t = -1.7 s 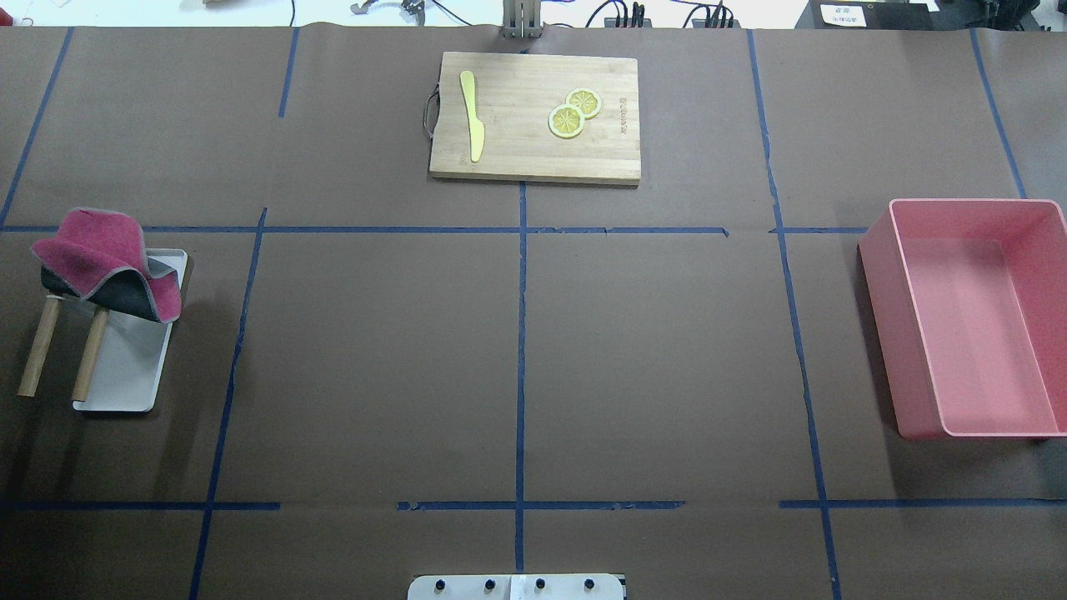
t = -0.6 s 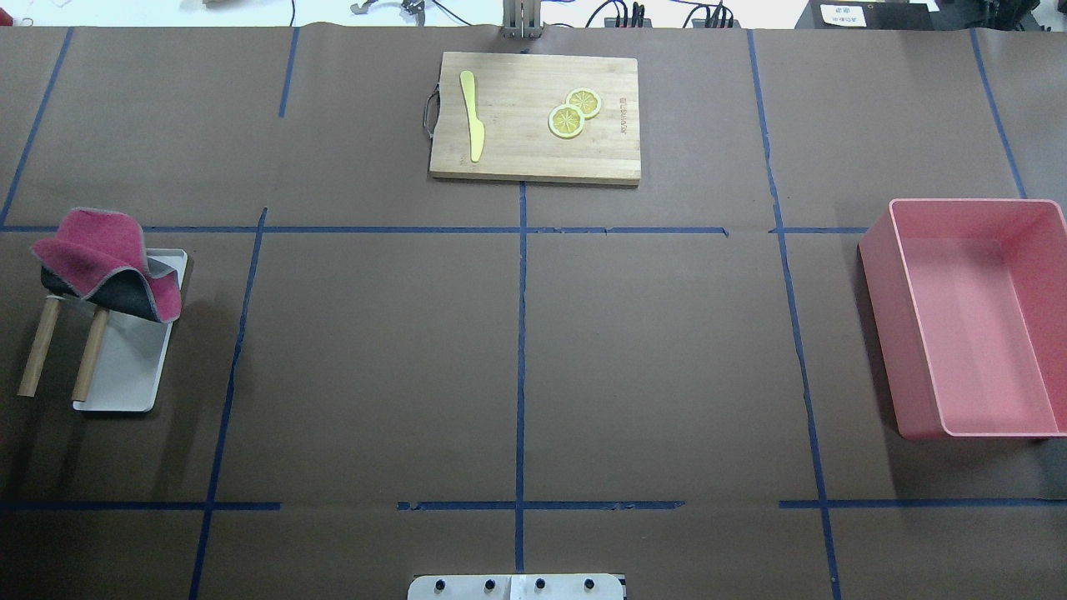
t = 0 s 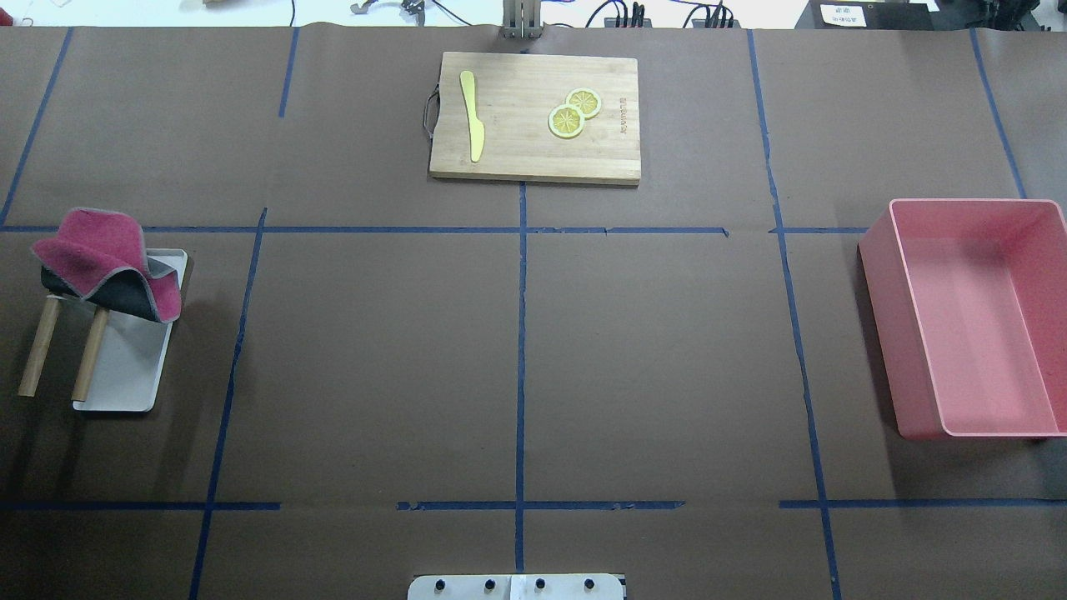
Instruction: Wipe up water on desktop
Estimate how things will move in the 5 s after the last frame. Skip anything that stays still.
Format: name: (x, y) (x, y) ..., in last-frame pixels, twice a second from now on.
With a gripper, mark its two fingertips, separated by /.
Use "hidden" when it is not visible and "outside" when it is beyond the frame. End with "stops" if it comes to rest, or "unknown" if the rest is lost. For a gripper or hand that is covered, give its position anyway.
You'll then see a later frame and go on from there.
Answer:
pink and gray cloth: (107, 265) (107, 265) (107, 265) (107, 265) (107, 265) (108, 265) (99, 259) (64, 227) (79, 154) (173, 134) (273, 163)
robot's left gripper: outside outside outside/(27, 226) (14, 250)/(66, 235) (27, 247)/(73, 234) (49, 244)/(70, 238) (56, 241)/(60, 240) (16, 202)/(19, 200) (19, 115)/(22, 113) (132, 90)/(136, 87) (254, 131)/(258, 128)
robot's right gripper: outside outside outside outside outside outside outside outside outside (951, 102)/(1015, 87) (691, 137)/(760, 127)

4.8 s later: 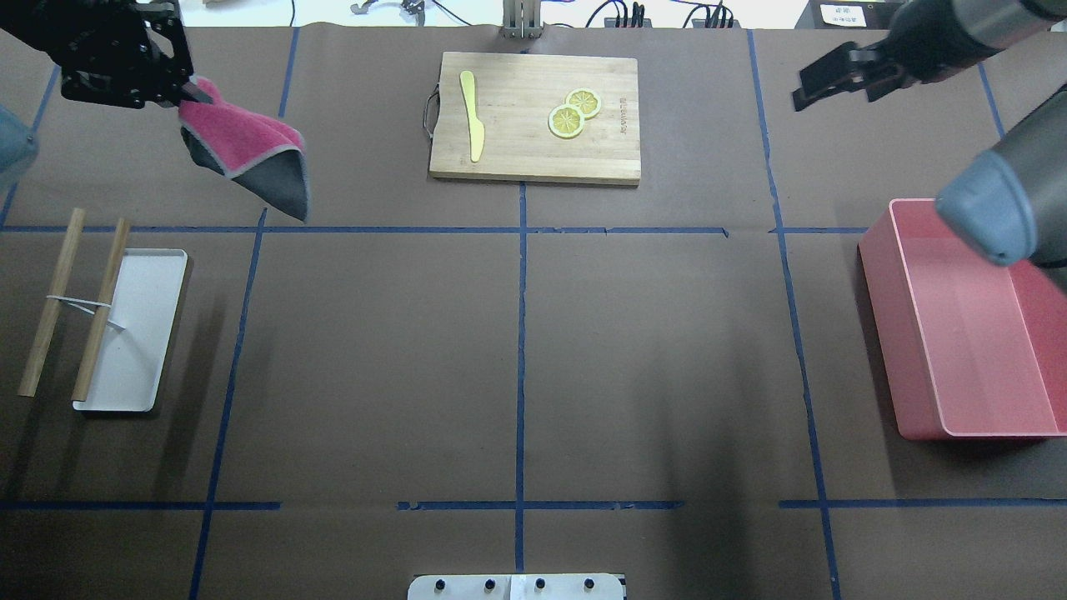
pink and gray cloth: (247, 147) (310, 186) (373, 225) (431, 260) (470, 276) (491, 286) (492, 289) (493, 291) (500, 290) (510, 287) (554, 313)
robot's left gripper: (204, 112)/(208, 110) (307, 160)/(311, 157) (353, 198)/(357, 196) (405, 232)/(409, 231) (449, 252)/(453, 251) (476, 264)/(481, 263) (481, 270)/(485, 269) (480, 271)/(484, 269) (470, 273)/(493, 265) (412, 242)/(482, 217) (309, 190)/(376, 168)
robot's right gripper: (793, 107)/(860, 97) (587, 206)/(654, 186) (526, 265)/(592, 232) (500, 303)/(563, 260) (489, 321)/(552, 275) (488, 324)/(551, 277) (489, 321)/(544, 282) (507, 305)/(513, 300) (507, 304)/(511, 302) (521, 303)/(524, 301) (599, 300)/(603, 298)

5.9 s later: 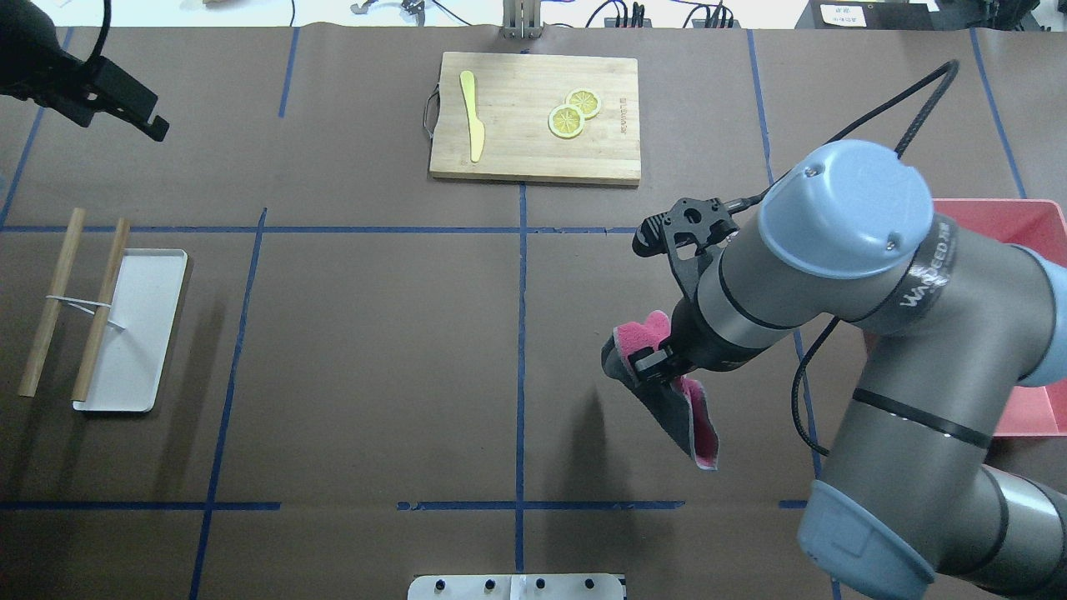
pink and gray cloth: (662, 383) (630, 407) (664, 370) (671, 366) (678, 361) (685, 357) (658, 398) (656, 387) (691, 324) (747, 260) (837, 241)
robot's left gripper: (94, 120)/(163, 134) (26, 125)/(96, 146) (20, 126)/(89, 149) (18, 124)/(88, 147) outside/(53, 141) outside outside outside outside outside outside
robot's right gripper: (659, 377)/(663, 375) (632, 408)/(635, 407) (682, 361)/(685, 360) (744, 294)/(747, 294) (743, 295)/(746, 295) (685, 362)/(688, 362) (632, 439)/(636, 439) (650, 403)/(653, 404) (707, 321)/(710, 322) (749, 258)/(753, 259) (865, 183)/(869, 183)

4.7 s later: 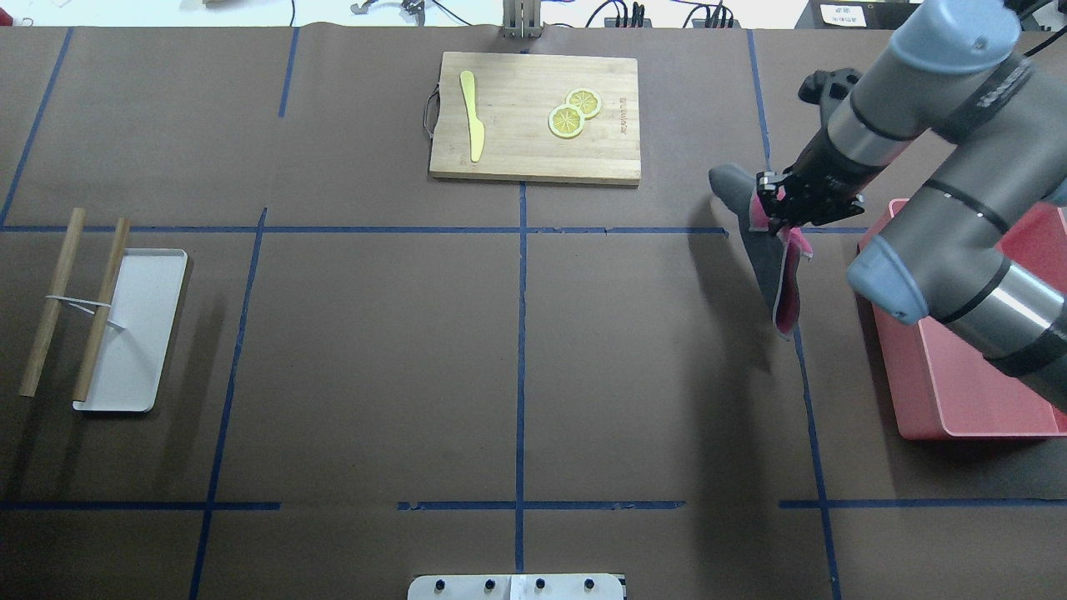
pink and gray cloth: (767, 238) (868, 242) (969, 246) (1009, 273) (978, 326) (970, 338) stops
robot's right gripper: (774, 231)/(777, 232) (930, 172)/(934, 172) outside outside outside outside outside outside outside outside outside

